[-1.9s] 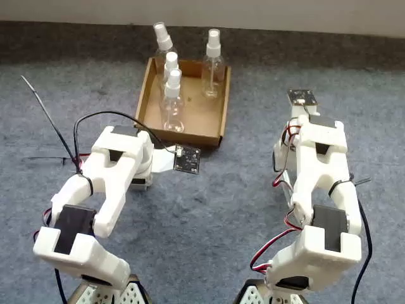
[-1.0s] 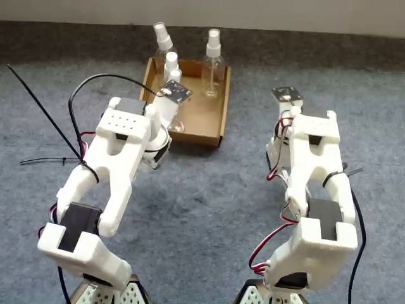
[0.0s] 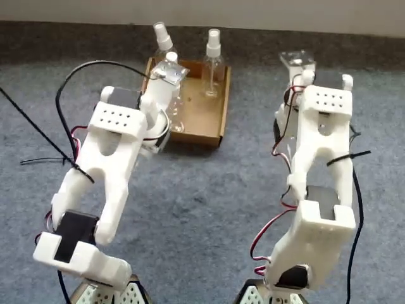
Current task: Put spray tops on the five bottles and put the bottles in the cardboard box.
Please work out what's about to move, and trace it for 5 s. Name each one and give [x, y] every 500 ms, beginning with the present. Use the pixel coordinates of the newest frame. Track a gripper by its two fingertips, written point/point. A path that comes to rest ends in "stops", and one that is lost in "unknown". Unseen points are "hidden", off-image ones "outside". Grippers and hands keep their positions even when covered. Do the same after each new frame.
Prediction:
white spray top with dip tube: hidden [134, 138] [132, 145] [131, 154] [112, 172] [74, 180] hidden hidden hidden [98, 206] [98, 219]
clear plastic bottle: hidden [335, 208] [389, 298] hidden hidden hidden hidden hidden hidden hidden hidden
left gripper: [142, 137]/[151, 143] [131, 121]/[145, 127] [131, 126]/[144, 131] [129, 129]/[143, 134] [110, 143]/[124, 146] [65, 153]/[79, 152] [70, 158]/[84, 157] [89, 161]/[103, 163] [92, 174]/[105, 177] [94, 189]/[107, 192] [94, 203]/[108, 205]
right gripper: [282, 146]/[307, 143] [293, 136]/[314, 137] [304, 156]/[318, 157] [316, 162]/[327, 163] [296, 180]/[302, 179] [283, 212]/[288, 211] [281, 217]/[286, 216] stops

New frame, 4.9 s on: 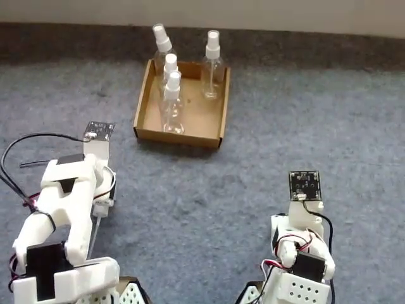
clear plastic bottle: hidden hidden hidden hidden [344, 215] [333, 221] [325, 225] stops
right gripper: [280, 215]/[285, 214] [280, 215]/[285, 214] [280, 215]/[285, 214] [280, 215]/[285, 214] [280, 215]/[285, 214] [280, 215]/[285, 214] [280, 215]/[285, 214] [280, 214]/[285, 213] [280, 213]/[285, 212] [287, 198]/[293, 197] [297, 196]/[303, 194]

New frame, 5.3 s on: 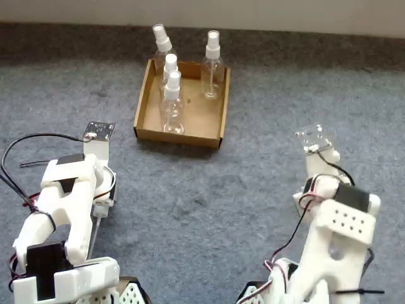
clear plastic bottle: hidden [321, 225] [319, 226] [317, 228] [319, 228] [329, 216] [329, 213] stops
right gripper: [304, 206]/[311, 204] [305, 217]/[324, 206] [304, 223]/[328, 208] [302, 226]/[329, 209] [304, 219]/[333, 206] [308, 209]/[338, 199] [308, 208]/[336, 199] [308, 208]/[333, 198] stops

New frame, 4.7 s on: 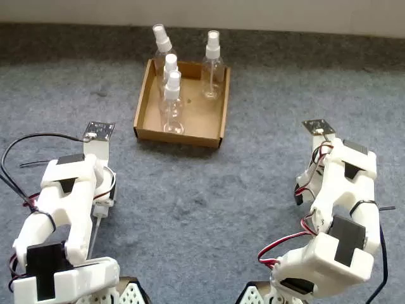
white spray top with dip tube: [98, 219] hidden hidden hidden hidden [115, 91] [175, 72] [186, 88] [200, 83] [212, 84] [218, 103]
clear plastic bottle: [330, 211] [330, 211] [330, 211] [305, 186] [262, 145] [232, 128] [220, 149] [215, 153] [215, 153] [215, 153] [221, 152]
left gripper: [94, 203]/[108, 205] [93, 196]/[105, 200] [91, 188]/[103, 195] [87, 150]/[100, 154] [80, 90]/[98, 89] [103, 48]/[124, 46] [169, 30]/[192, 34] [183, 45]/[207, 51] [194, 39]/[218, 45] [206, 43]/[231, 51] [211, 70]/[235, 78]
right gripper: [308, 208]/[331, 198] [308, 208]/[331, 198] [308, 208]/[331, 198] [284, 184]/[308, 174] [244, 144]/[271, 134] [215, 128]/[244, 117] [201, 146]/[233, 132] [195, 149]/[225, 135] [194, 150]/[223, 136] [194, 150]/[223, 136] [200, 148]/[232, 135]

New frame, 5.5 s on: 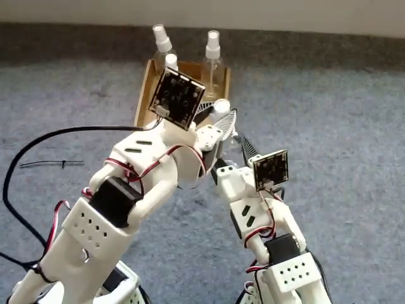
white spray top with dip tube: [223, 127] [228, 125] [229, 128] [229, 129] [245, 119] [241, 89] [215, 65] [207, 61] [208, 70] [209, 74] [209, 74]
clear plastic bottle: [229, 151] [230, 151] [230, 151] [230, 151] [245, 141] [241, 111] [216, 86] [208, 82] [209, 90] [209, 93] [209, 94]
left gripper: [215, 103]/[235, 110] [213, 108]/[233, 115] [218, 100]/[238, 108] [214, 93]/[233, 102] [175, 93]/[195, 101] [118, 125]/[135, 128] [89, 156]/[102, 155] stops
right gripper: [208, 145]/[242, 135] [209, 145]/[243, 134] [208, 145]/[243, 134] [208, 145]/[242, 134] [224, 130]/[260, 125] [222, 100]/[256, 96] [199, 80]/[229, 73] [191, 75]/[221, 70] [192, 82]/[222, 76] [193, 85]/[223, 80] [193, 85]/[223, 80]

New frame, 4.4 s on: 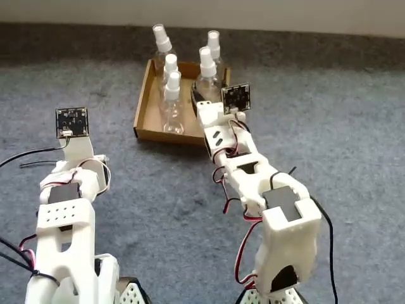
white spray top with dip tube: [209, 73] [209, 74] [209, 75] [212, 80] [214, 80] [215, 75] [210, 70] [200, 67] [191, 64] [188, 71] [188, 71]
clear plastic bottle: [209, 93] [209, 93] [210, 95] [212, 99] [213, 99] [214, 95] [210, 90] [203, 88] [196, 85] [193, 92] [193, 92]
left gripper: [90, 159]/[103, 158] [90, 159]/[103, 158] [90, 159]/[103, 158] [90, 159]/[103, 158] [90, 159]/[103, 158] [90, 159]/[103, 158] [89, 158]/[103, 156] [89, 155]/[102, 154] [88, 153]/[101, 152] [74, 122]/[90, 118] [61, 133]/[82, 128]
right gripper: [193, 85]/[223, 80] [193, 85]/[223, 80] [194, 86]/[224, 81] [196, 90]/[225, 85] [198, 89]/[227, 84] [199, 89]/[232, 82] [204, 88]/[235, 81] [211, 85]/[234, 79] [218, 82]/[234, 77] [230, 129]/[236, 127] [240, 160]/[246, 159]

